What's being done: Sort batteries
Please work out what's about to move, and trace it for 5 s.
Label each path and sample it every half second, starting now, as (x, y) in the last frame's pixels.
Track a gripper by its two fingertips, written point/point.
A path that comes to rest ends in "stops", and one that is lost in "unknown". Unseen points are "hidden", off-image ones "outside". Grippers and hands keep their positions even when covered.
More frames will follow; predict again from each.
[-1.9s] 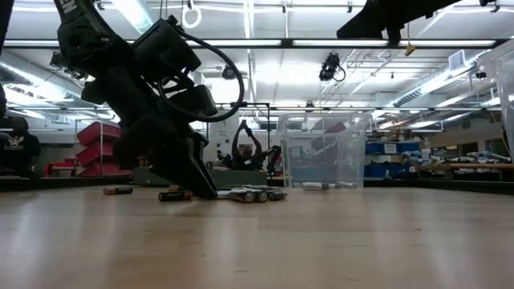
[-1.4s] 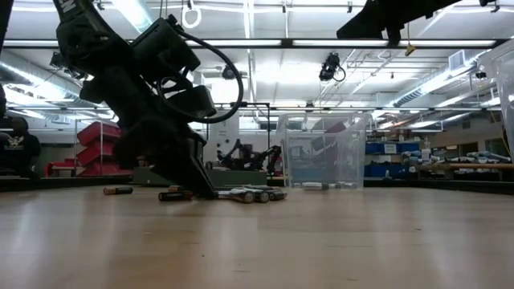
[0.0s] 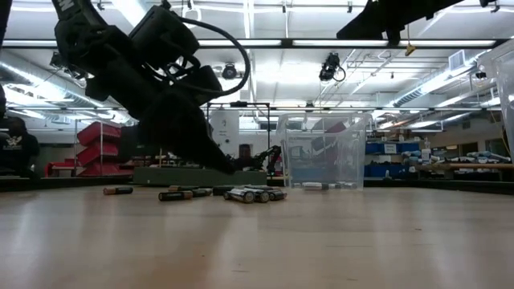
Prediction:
silver and black battery: (230, 195) (230, 195) (230, 195) (232, 194) (230, 194) (240, 194) (289, 191) (329, 189) stops
robot's left gripper: (234, 172)/(233, 171) (241, 173)/(242, 173) (239, 188)/(240, 188) (241, 185)/(243, 185) (231, 195)/(233, 196) (231, 196)/(231, 196) (244, 141)/(244, 141) (260, 77)/(260, 77) (258, 73)/(258, 73) (232, 59)/(232, 59) (211, 83)/(211, 83)
robot's right gripper: (338, 37)/(338, 37) (339, 39)/(339, 39) (339, 39)/(339, 39) (339, 39)/(339, 39) (339, 39)/(339, 39) (339, 39)/(339, 39) (339, 40)/(339, 40) (341, 45)/(341, 46) (336, 24)/(336, 24) (302, 28)/(302, 28) (326, 102)/(326, 102)

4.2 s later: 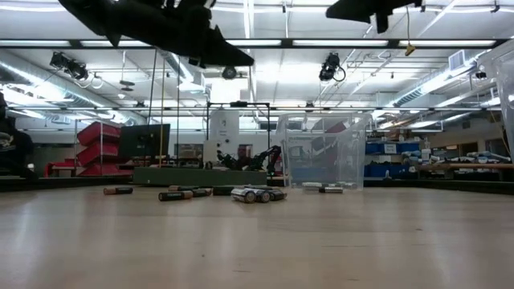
robot's left gripper: (252, 61)/(252, 61) (222, 70)/(222, 70) (210, 84)/(210, 84) (213, 76)/(213, 76) (194, 97)/(194, 97) (195, 104)/(195, 104) (196, 105)/(196, 105) (190, 112)/(190, 112) stops
robot's right gripper: (327, 14)/(327, 14) (298, 52)/(298, 52) (337, 128)/(337, 128) (337, 165)/(337, 165) (336, 161)/(336, 161) (359, 164)/(359, 164) (328, 161)/(328, 161) (330, 174)/(330, 174) (335, 188)/(335, 188) (333, 182)/(333, 182) (336, 189)/(336, 189)

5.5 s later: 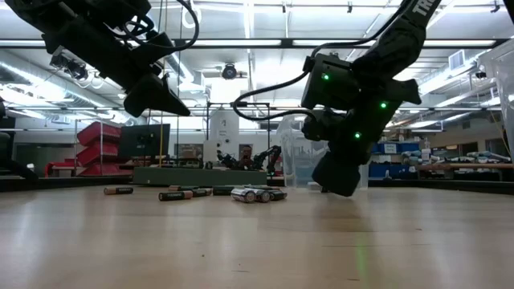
silver and black battery: (332, 189) (332, 189) (328, 189) (327, 190) (321, 192) (315, 193) (311, 193) (313, 193) (316, 193) (320, 193) (326, 193)
robot's right gripper: (329, 180)/(329, 180) (329, 185)/(329, 185) (318, 189)/(318, 189) (330, 181)/(330, 181) (325, 193)/(325, 193) (316, 166)/(316, 166) (304, 161)/(307, 159) (296, 163)/(305, 166) (301, 170)/(312, 173) (312, 198)/(323, 199) (326, 203)/(328, 203)

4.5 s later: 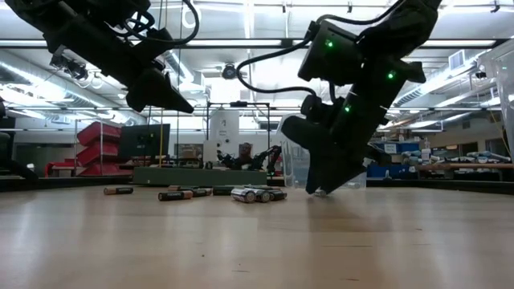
silver and black battery: (320, 193) (326, 193) (317, 140) (323, 76) (341, 113) (343, 173) (340, 186) stops
robot's left gripper: (192, 110)/(192, 110) (192, 110)/(192, 110) (192, 110)/(192, 110) (193, 110)/(193, 110) (193, 110)/(193, 110) (194, 110)/(194, 110) (185, 115)/(185, 115) (188, 116)/(188, 116) (204, 122)/(204, 122) (221, 125)/(221, 125) (219, 131)/(219, 131)
robot's right gripper: (312, 198)/(323, 199) (326, 203)/(328, 203) (313, 156)/(313, 156) (315, 73)/(315, 73) (338, 113)/(338, 113) (331, 107)/(337, 110) (318, 45)/(320, 49) (326, 48)/(325, 52) (293, 75)/(293, 78) (262, 93)/(263, 96) (257, 150)/(261, 150)

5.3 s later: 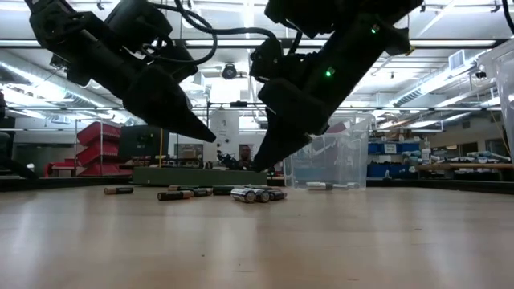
silver battery with copper end: (243, 196) (243, 196) (234, 196) (207, 197) (195, 197) stops
silver battery with copper end: (256, 195) (256, 195) (259, 195) (262, 196) (262, 196) (260, 136) (285, 79) (318, 75) (329, 101) (332, 111) (334, 140)
robot's left gripper: (214, 139)/(214, 139) (211, 141)/(211, 141) (211, 141)/(211, 141) (204, 141)/(204, 141) (165, 147)/(165, 147) (170, 154)/(170, 154) (191, 130)/(191, 130) (207, 128)/(207, 128) (213, 124)/(213, 124) (217, 123)/(217, 123) (228, 111)/(228, 111)
robot's right gripper: (255, 168)/(260, 166) (260, 177)/(267, 175) (259, 198)/(266, 194) (263, 201)/(267, 198) (264, 197)/(265, 197) (262, 141)/(263, 142) (286, 75)/(287, 77) (323, 71)/(324, 72) (329, 100)/(331, 101) (330, 109)/(332, 110) (328, 108)/(333, 110)

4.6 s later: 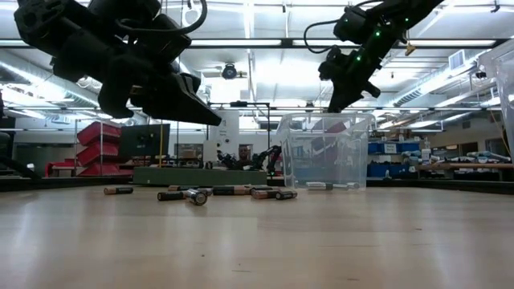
silver battery with copper end: (333, 112) (334, 147) (336, 182) stops
robot's left gripper: (219, 121)/(219, 121) (228, 110)/(228, 110) (234, 100)/(234, 100) (226, 118)/(226, 118) (228, 114)/(228, 114) (226, 118)/(226, 118) (155, 136)/(155, 136) (183, 131)/(178, 132) (216, 140)/(206, 144) (209, 165)/(198, 170) (205, 171)/(193, 177)
robot's right gripper: (331, 109)/(333, 110) (327, 108)/(332, 109) (306, 51)/(309, 54) (309, 28)/(309, 28) (313, 23)/(313, 23) (314, 23)/(314, 23) (316, 21)/(316, 21) (313, 1)/(313, 1) (310, 13)/(310, 13) (309, 18)/(309, 18) (309, 17)/(309, 17)

